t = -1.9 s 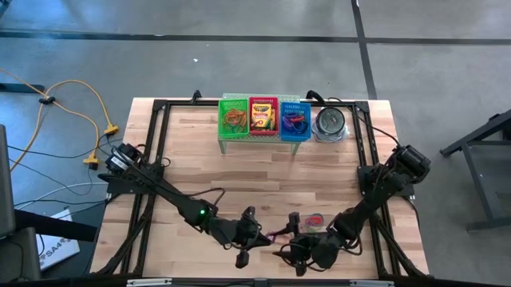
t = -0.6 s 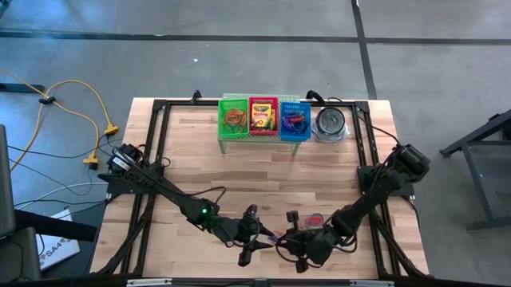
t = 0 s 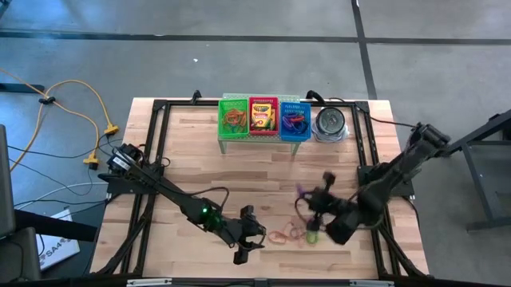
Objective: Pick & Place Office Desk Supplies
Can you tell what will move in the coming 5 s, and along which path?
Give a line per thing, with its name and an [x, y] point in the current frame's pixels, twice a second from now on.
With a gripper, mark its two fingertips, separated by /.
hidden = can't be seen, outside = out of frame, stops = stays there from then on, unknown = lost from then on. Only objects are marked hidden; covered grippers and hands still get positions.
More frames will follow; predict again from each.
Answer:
purple hair tie: [300, 191] [297, 124] hidden hidden hidden hidden [288, 124] stops
robot's right gripper: [296, 197]/[296, 197] [294, 130]/[294, 130] [296, 117]/[296, 117] [293, 118]/[296, 116] [292, 116]/[303, 109] [298, 173]/[305, 165] [300, 226]/[301, 213] [287, 223]/[287, 211] stops

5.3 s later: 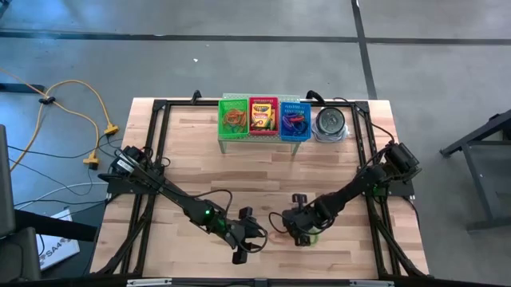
orange rubber band: hidden hidden hidden [277, 236] [271, 234] [270, 231] [272, 231] [269, 232] [259, 201] [248, 162] [236, 123]
robot's left gripper: [263, 236]/[261, 248] [263, 236]/[262, 247] [264, 237]/[263, 248] [271, 228]/[271, 239] [272, 228]/[272, 239] [273, 229]/[273, 240] [273, 232]/[273, 237] [271, 235]/[271, 235] [268, 235]/[268, 235] [253, 188]/[253, 188] [236, 121]/[236, 121]
robot's right gripper: [290, 222]/[290, 217] [290, 218]/[290, 218] [285, 226]/[285, 226] [280, 230]/[280, 230] [273, 229]/[273, 229] [270, 221]/[270, 221] [270, 223]/[270, 223] [270, 229]/[271, 227] [272, 240]/[273, 226] [275, 243]/[276, 228] [277, 243]/[279, 229]

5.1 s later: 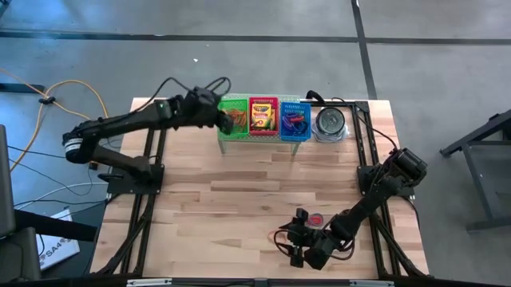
robot's left gripper: [233, 116]/[233, 116] [235, 114]/[235, 114] [240, 112]/[241, 112] [241, 116]/[241, 116] [242, 117]/[242, 117] [239, 115]/[243, 117] [235, 114]/[240, 118] [234, 110]/[239, 115] [232, 112]/[237, 117] [235, 119]/[239, 126] [236, 172]/[238, 180]
robot's right gripper: [277, 243]/[279, 229] [278, 243]/[280, 229] [278, 243]/[280, 229] [278, 243]/[280, 229] [278, 243]/[280, 229] [278, 243]/[280, 229] [278, 242]/[280, 228] [277, 241]/[279, 228] [277, 241]/[279, 228] [278, 242]/[280, 228] [291, 251]/[291, 236]

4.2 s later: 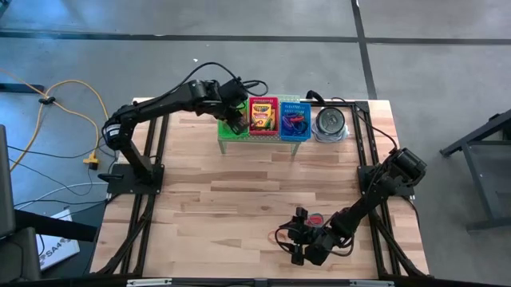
robot's left gripper: [232, 111]/[237, 116] [238, 138]/[242, 145] [231, 193]/[231, 201] [255, 207]/[255, 216] [251, 217]/[251, 225] [254, 210]/[254, 218] [253, 211]/[254, 219] [253, 214]/[253, 223] stops
robot's right gripper: [277, 242]/[279, 228] [281, 243]/[282, 229] [300, 249]/[301, 234] [296, 256]/[295, 240] [300, 256]/[298, 242] [315, 253]/[315, 244] [315, 234]/[317, 225] [311, 227]/[314, 218] stops

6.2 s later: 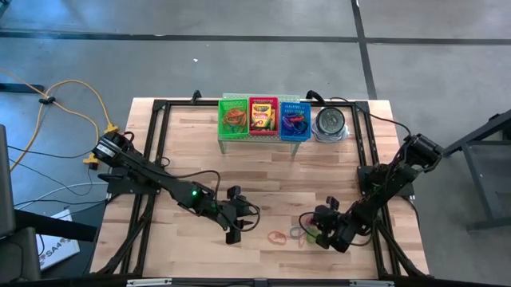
light blue rubber band: [313, 222] [304, 227] [298, 241] [292, 254] [285, 255] [284, 254] [284, 254] [283, 253] stops
robot's left gripper: [253, 215]/[253, 223] [255, 212]/[256, 221] [277, 229]/[275, 239] [281, 242]/[278, 251] [283, 238]/[280, 247] [279, 250]/[276, 258] [281, 244]/[278, 253] [281, 246]/[278, 255] [283, 247]/[279, 256] [284, 241]/[283, 247] [284, 242]/[284, 242]
robot's right gripper: [310, 221]/[310, 221] [303, 226]/[303, 226] [294, 263]/[294, 263] [288, 267]/[288, 267] [283, 264]/[283, 264] [282, 262]/[282, 262] stops

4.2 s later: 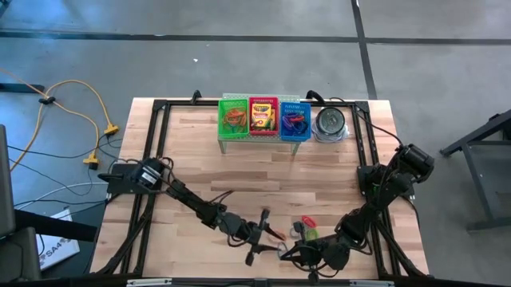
light blue rubber band: [282, 251] [283, 250] [281, 248] [280, 247] hidden hidden hidden hidden [236, 119] stops
robot's left gripper: [284, 243]/[281, 252] [284, 242]/[284, 243] [283, 242]/[283, 242] [281, 239]/[281, 239] [259, 187]/[259, 187] [243, 125]/[243, 125] [236, 110]/[236, 110] [225, 103]/[225, 103] [221, 104]/[226, 107] [225, 109]/[232, 113] [227, 109]/[234, 113]
robot's right gripper: [280, 259]/[280, 259] [280, 259]/[280, 259] [283, 263]/[281, 259] [287, 268]/[284, 251] [289, 266]/[287, 252] [287, 260]/[285, 246] stops

